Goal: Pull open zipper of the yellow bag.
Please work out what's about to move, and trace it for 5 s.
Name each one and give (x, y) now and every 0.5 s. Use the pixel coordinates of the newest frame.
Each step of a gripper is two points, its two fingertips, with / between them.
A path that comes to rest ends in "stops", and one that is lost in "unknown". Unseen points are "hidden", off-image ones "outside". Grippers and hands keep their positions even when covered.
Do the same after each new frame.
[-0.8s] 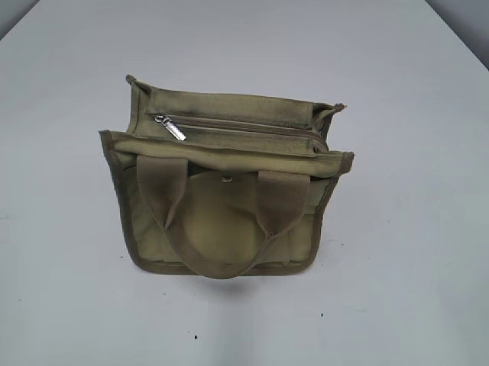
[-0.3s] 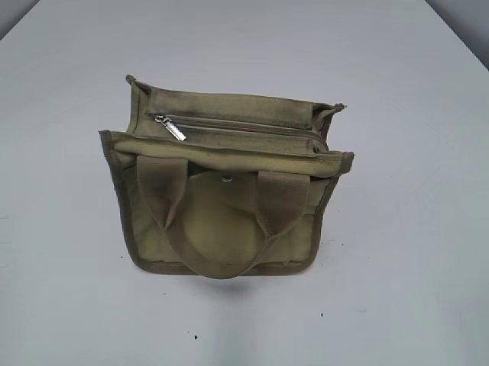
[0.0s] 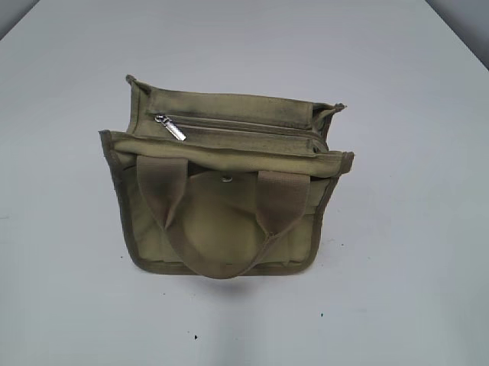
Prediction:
silver zipper pull: (171, 127) (171, 127) (171, 127) (171, 127) (171, 127) (172, 126) (179, 121) (178, 122) (180, 123) (227, 124) (318, 121)
robot's left gripper: outside outside outside (10, 93)/(26, 76) (135, 100)/(150, 83) (167, 108)/(181, 93) (181, 95)/(183, 94) (182, 95)/(183, 93) stops
robot's right gripper: outside outside outside outside (344, 152)/(381, 113) (219, 119)/(249, 82) (174, 114)/(192, 89) (169, 121)/(187, 98) (185, 135)/(188, 130) (212, 136)/(212, 136) (341, 124)/(341, 124)

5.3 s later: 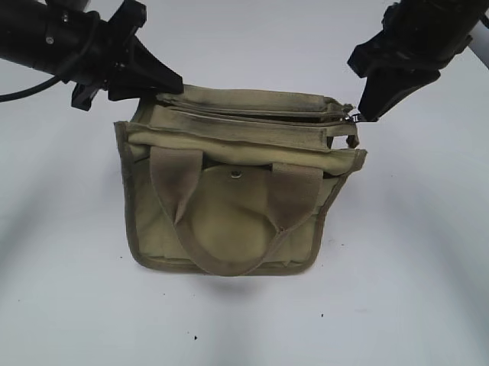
silver zipper pull: (358, 117) (355, 133) hidden hidden hidden hidden hidden hidden hidden hidden hidden
robot's left gripper: (185, 93)/(186, 92) (182, 96)/(187, 92) (91, 46)/(117, 35) outside outside stops
robot's right gripper: (368, 117)/(368, 117) (363, 117)/(376, 113) (397, 40)/(448, 29) outside outside stops

